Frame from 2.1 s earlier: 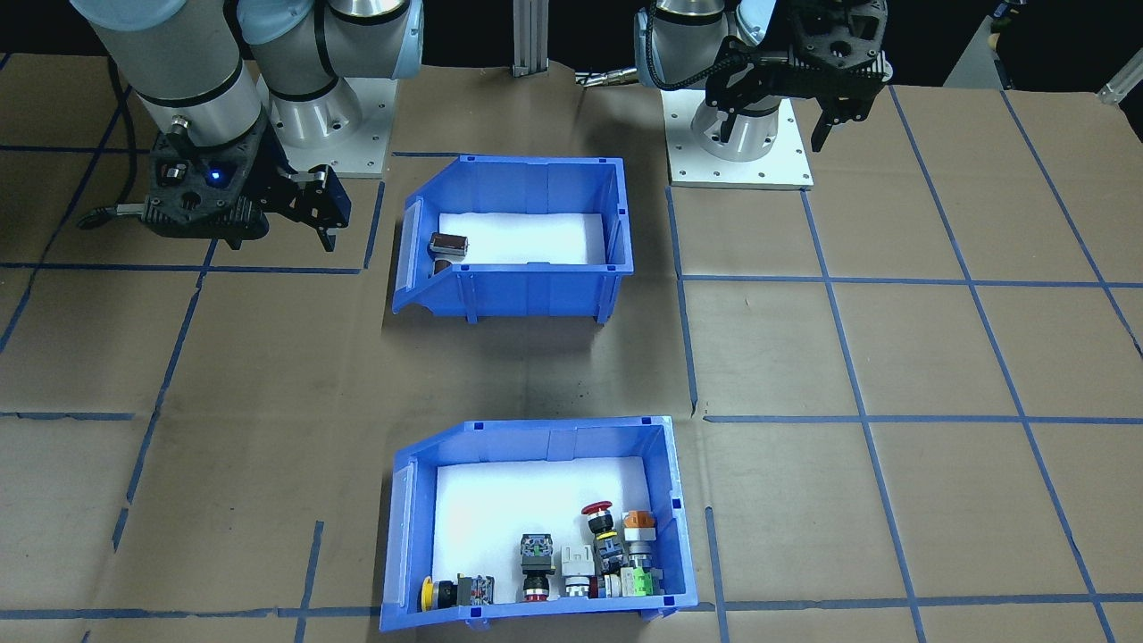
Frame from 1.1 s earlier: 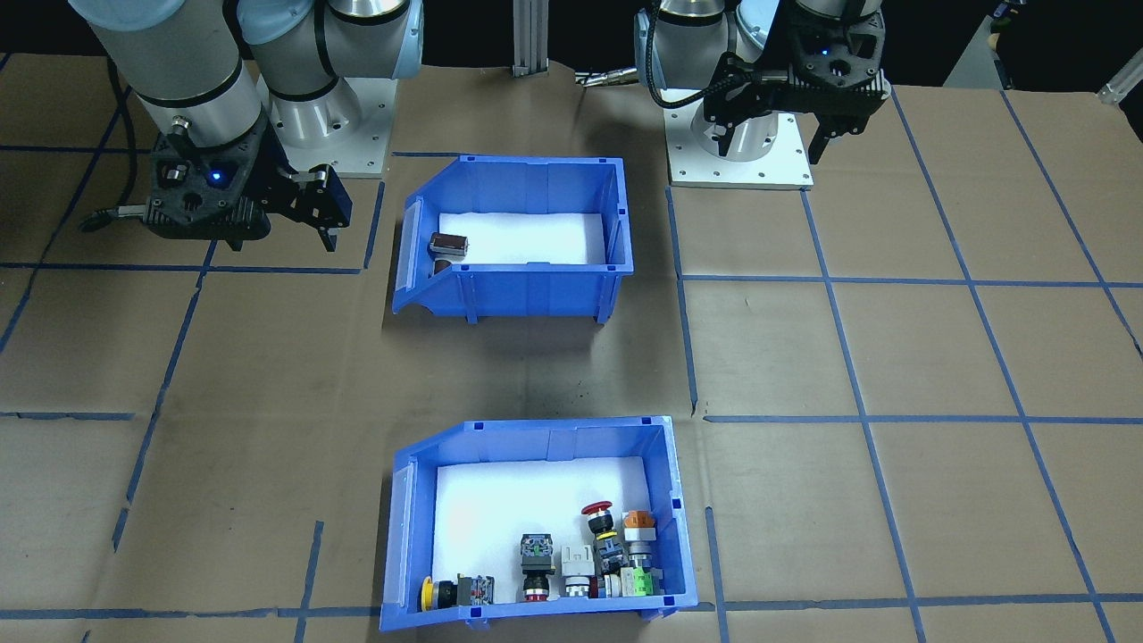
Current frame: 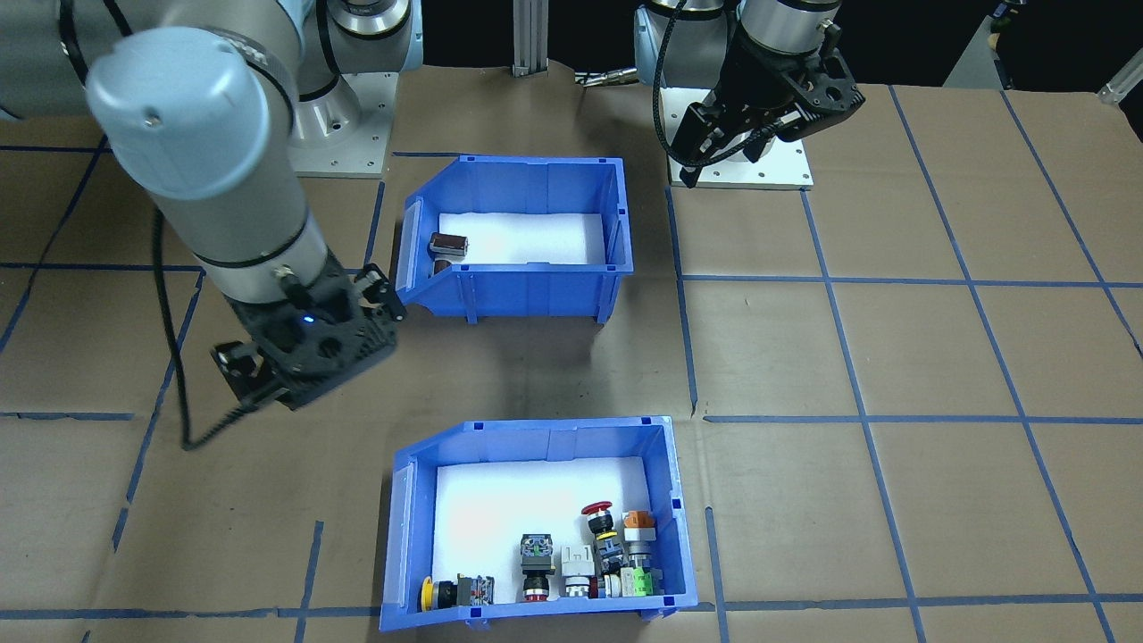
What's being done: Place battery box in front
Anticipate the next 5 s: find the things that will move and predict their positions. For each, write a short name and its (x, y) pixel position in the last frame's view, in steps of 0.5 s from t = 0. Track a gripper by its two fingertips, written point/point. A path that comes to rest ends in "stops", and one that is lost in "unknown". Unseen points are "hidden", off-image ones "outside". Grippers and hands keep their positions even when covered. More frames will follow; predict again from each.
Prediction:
blue bin with dark batteries: (514, 239) (514, 239) (514, 239) (514, 239) (514, 239) (514, 239) (514, 239) (518, 242) (547, 260) (576, 279) (597, 305)
blue bin with colourful push buttons: (539, 522) (539, 522) (539, 522) (539, 522) (539, 522) (527, 524) (492, 532) (446, 535) (336, 500) (227, 465) (133, 430)
left gripper: (304, 397)/(389, 350) (411, 421)/(464, 382) (518, 445)/(539, 414) (596, 465)/(593, 442) (588, 475)/(587, 457) (571, 481)/(571, 467) (539, 478)/(539, 465) (493, 470)/(493, 458) (364, 435)/(365, 423) (235, 401)/(238, 388) (124, 366)/(127, 353)
right gripper: (689, 186)/(757, 161) (655, 171)/(701, 148) (620, 157)/(645, 135) (591, 149)/(599, 128) (576, 157)/(580, 140) (564, 165)/(565, 152) (556, 172)/(557, 161) (554, 181)/(554, 172) (582, 202)/(582, 193) (610, 223)/(611, 213) (631, 251)/(633, 240)

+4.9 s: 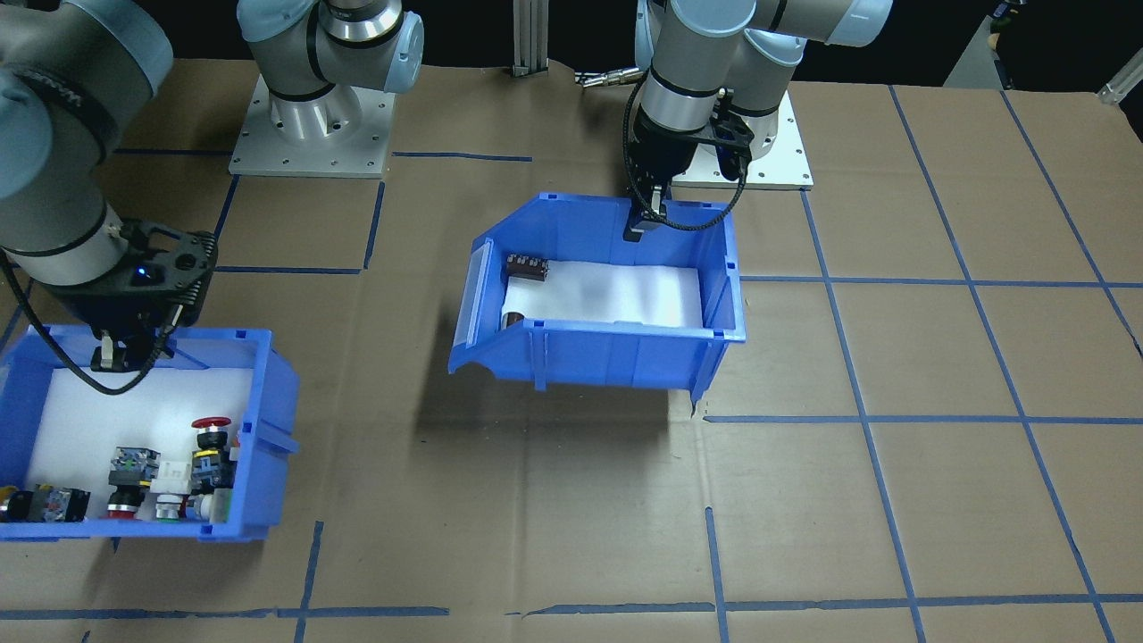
blue bin with dark batteries: (602, 295) (564, 381) (527, 467) (518, 495) (517, 508) stops
blue bin with colourful push buttons: (130, 434) (150, 402) (169, 371) (189, 345) (208, 320) (251, 297) (309, 281) (372, 281) (433, 282) (452, 286) (470, 289)
left gripper: (121, 370)/(125, 357) (142, 336)/(145, 325) (162, 303)/(164, 292) (184, 277)/(186, 267) (206, 252)/(208, 243) (261, 230)/(263, 221) (335, 215)/(336, 206) (398, 217)/(399, 208) (460, 220)/(460, 211) (476, 228)/(476, 218) (482, 235)/(486, 223)
right gripper: (634, 241)/(636, 230) (607, 325)/(609, 313) (580, 409)/(582, 396) (574, 443)/(576, 431) (572, 466)/(574, 454) (581, 417)/(623, 391) (602, 322)/(695, 285) (639, 233)/(734, 220) (676, 148)/(772, 157) (702, 141)/(797, 148) (726, 136)/(819, 141)

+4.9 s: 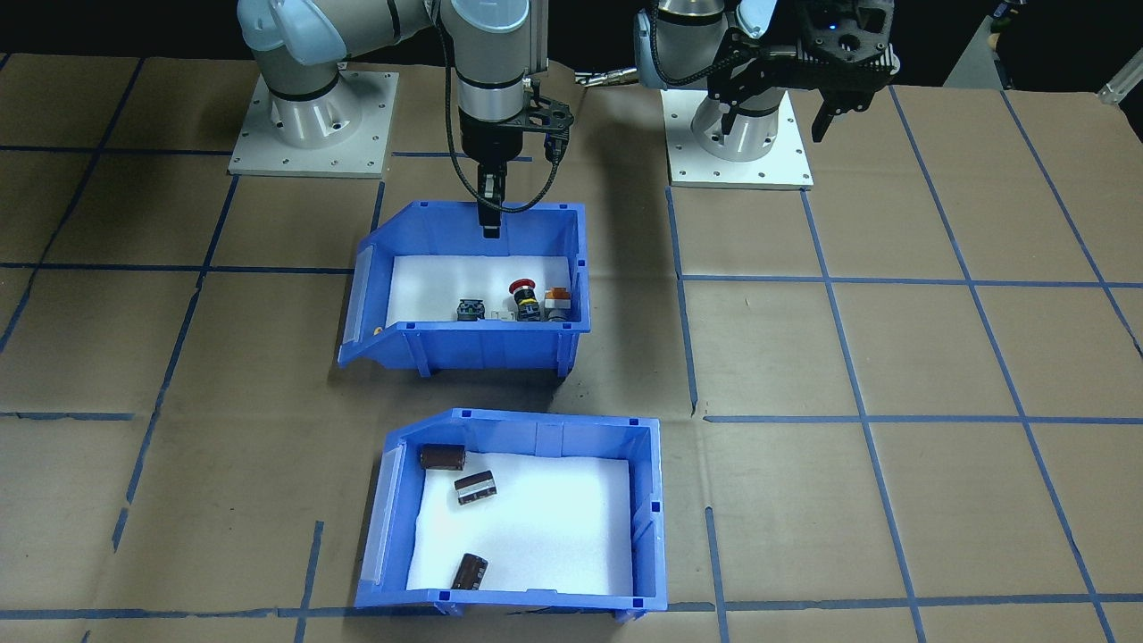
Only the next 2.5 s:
left gripper: (491, 236)/(491, 225) (417, 233)/(444, 204) (342, 230)/(396, 186) (266, 227)/(351, 210) (222, 230)/(323, 230) (219, 241)/(318, 246)

